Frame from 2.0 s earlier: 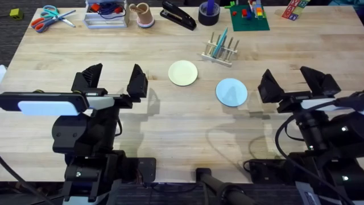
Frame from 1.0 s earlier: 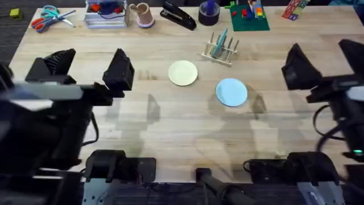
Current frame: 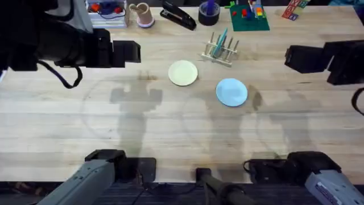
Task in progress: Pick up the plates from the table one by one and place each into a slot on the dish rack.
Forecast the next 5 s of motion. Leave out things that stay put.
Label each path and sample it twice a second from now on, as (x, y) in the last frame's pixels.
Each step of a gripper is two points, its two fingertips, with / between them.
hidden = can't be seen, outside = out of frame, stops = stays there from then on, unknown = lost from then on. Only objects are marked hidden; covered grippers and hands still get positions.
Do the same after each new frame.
robot's left gripper: (95, 56)/(130, 56) (95, 56)/(130, 56) (128, 52)/(128, 52) (156, 47)/(156, 47) (165, 52)/(165, 52) (168, 59)/(168, 59) (173, 68)/(173, 68) (174, 72)/(174, 72) stops
robot's right gripper: (292, 51)/(332, 49) (287, 55)/(325, 53) (287, 55)/(324, 53) (285, 57)/(322, 57) (285, 58)/(322, 57) (285, 58)/(322, 57) (285, 58)/(322, 57) (285, 59)/(321, 58) (284, 57)/(318, 60) (260, 57)/(283, 71) (230, 57)/(252, 69)

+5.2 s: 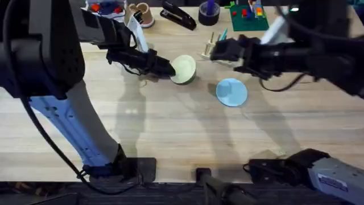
cream plate: (183, 69) (183, 69) (183, 69) (182, 69) (182, 68) (183, 69) (197, 65) (220, 58) (256, 46) (262, 30) (255, 22)
robot's left gripper: (174, 72)/(174, 72) (174, 72)/(174, 72) (174, 71)/(174, 71) (174, 71)/(174, 71) (174, 71)/(174, 71) (173, 71)/(173, 71) (166, 61)/(166, 61) (156, 44)/(156, 44) (153, 36)/(153, 36) (135, 30)/(165, 43) (134, 30)/(165, 43)
robot's right gripper: (214, 58)/(236, 68) (192, 60)/(212, 70) (185, 63)/(203, 72) (183, 61)/(199, 70) (191, 66)/(191, 66) (191, 66)/(191, 66) (204, 64)/(204, 64) (231, 52)/(231, 52) (269, 39)/(269, 39) (283, 19)/(283, 19) outside

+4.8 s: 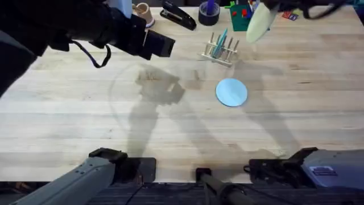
cream plate: (262, 20) (246, 23) (246, 24) (256, 27) (242, 33) (235, 35) (232, 37) (229, 41) (227, 44) (228, 46) (230, 48)
robot's right gripper: (277, 5)/(277, 5) (258, 9)/(258, 9) (258, 9)/(258, 9) (272, 13)/(272, 13) (250, 26)/(250, 26) (241, 27)/(241, 27) (239, 29)/(239, 29) (235, 34)/(235, 34) (234, 35)/(235, 35) (234, 35)/(236, 36) (233, 11)/(262, 18)

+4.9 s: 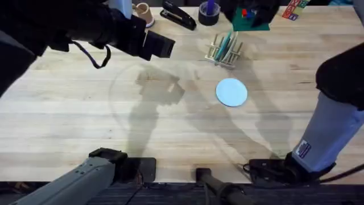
robot's left gripper: (134, 31)/(165, 44) (134, 31)/(165, 44) (134, 31)/(165, 44) (135, 31)/(165, 44) (139, 35)/(168, 48) (144, 39)/(173, 51) (177, 53)/(178, 53) (195, 59)/(195, 59) (215, 74)/(215, 74) (225, 84)/(225, 84) (223, 89)/(223, 89)
robot's right gripper: (235, 20)/(253, 24) outside/(273, 3) (227, 4)/(266, 3) (266, 43)/(311, 42) (294, 69)/(337, 77) (290, 77)/(323, 82) stops

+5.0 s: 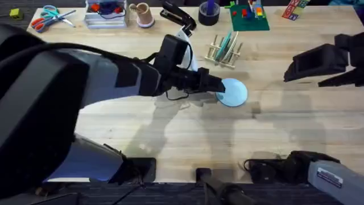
robot's right gripper: (289, 78)/(321, 83) (289, 78)/(321, 83) (289, 78)/(321, 83) (289, 78)/(321, 83) (289, 78)/(321, 83) (275, 78)/(303, 83) (262, 76)/(285, 81) (250, 77)/(269, 82) (239, 77)/(255, 83) (229, 81)/(242, 86) (234, 84)/(234, 84)

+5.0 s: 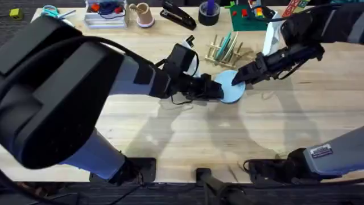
light blue plate: (229, 87) (232, 85) (248, 77) (273, 65) (293, 52) (295, 48) (281, 38) (263, 23) (261, 24) (269, 21) (261, 25)
robot's left gripper: (222, 95)/(222, 95) (221, 96)/(221, 96) (214, 88)/(214, 88) (190, 75)/(190, 75) (182, 43)/(182, 43) (162, 33)/(193, 47) stops
robot's right gripper: (234, 84)/(234, 84) (235, 85)/(235, 85) (250, 76)/(250, 76) (282, 65)/(282, 65) (305, 50)/(305, 50) (308, 47)/(308, 47) (292, 31)/(292, 31) (270, 18)/(270, 18) (268, 19)/(268, 19) (279, 14)/(279, 14) (271, 20)/(271, 20)

